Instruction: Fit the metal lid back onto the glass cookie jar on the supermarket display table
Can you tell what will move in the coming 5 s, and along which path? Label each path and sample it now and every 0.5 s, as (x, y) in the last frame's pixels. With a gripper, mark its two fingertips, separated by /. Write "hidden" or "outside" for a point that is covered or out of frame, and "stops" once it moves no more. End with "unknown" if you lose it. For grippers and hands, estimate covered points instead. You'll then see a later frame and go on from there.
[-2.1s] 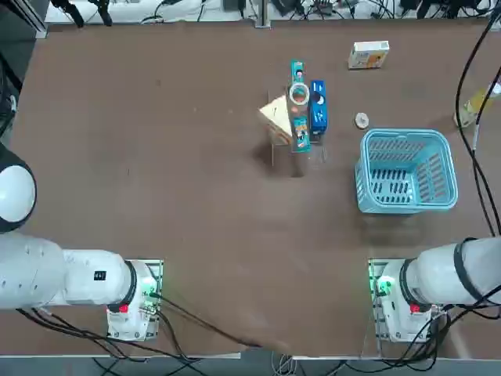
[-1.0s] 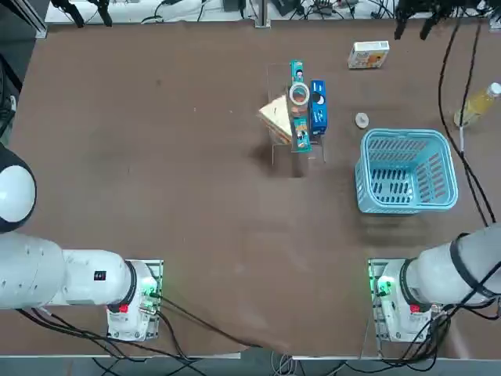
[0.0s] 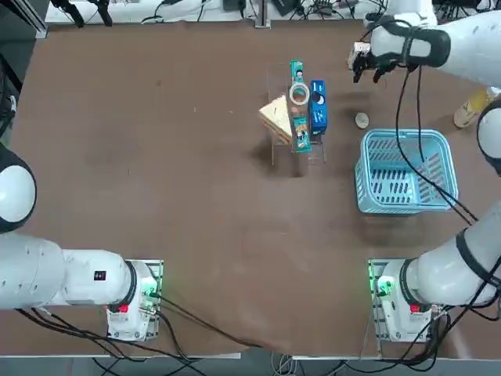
small round metal lid: (362, 121) (362, 121) (362, 121) (362, 121) (362, 121) (362, 121) (362, 121) (362, 121) (362, 121) (362, 120) (365, 107)
right gripper: (355, 81)/(375, 82) (350, 103)/(369, 103) (351, 111)/(369, 111) (351, 114)/(370, 114) (352, 118)/(371, 118) (354, 118)/(372, 118) (355, 119)/(371, 119) (356, 121)/(369, 120) (357, 121)/(369, 121) (359, 121)/(367, 121) (361, 107)/(370, 108)

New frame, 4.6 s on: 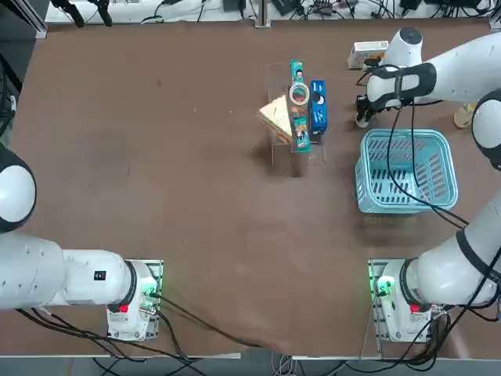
small round metal lid: (362, 120) (366, 103) (354, 77) (336, 67) (319, 75) (304, 83) (299, 87) (299, 89) stops
right gripper: (359, 120)/(367, 121) (362, 103)/(371, 103) (350, 77)/(360, 78) (332, 66)/(341, 68) (315, 72)/(324, 75) (300, 80)/(310, 83) (296, 83)/(305, 86) (295, 85)/(304, 88) (295, 89)/(304, 91) stops

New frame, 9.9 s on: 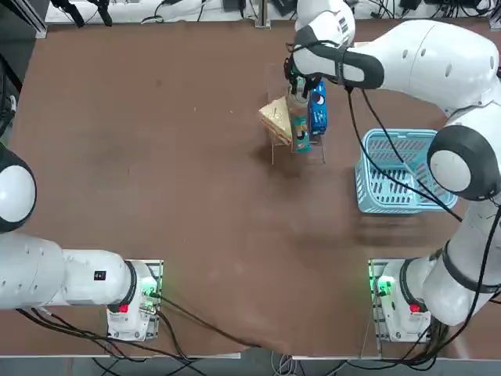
right gripper: (294, 94)/(305, 97) (294, 86)/(306, 90) (313, 73)/(328, 77) (350, 54)/(371, 57) (386, 35)/(413, 37) (415, 20)/(445, 21) (422, 15)/(454, 16) (418, 17)/(450, 18) stops

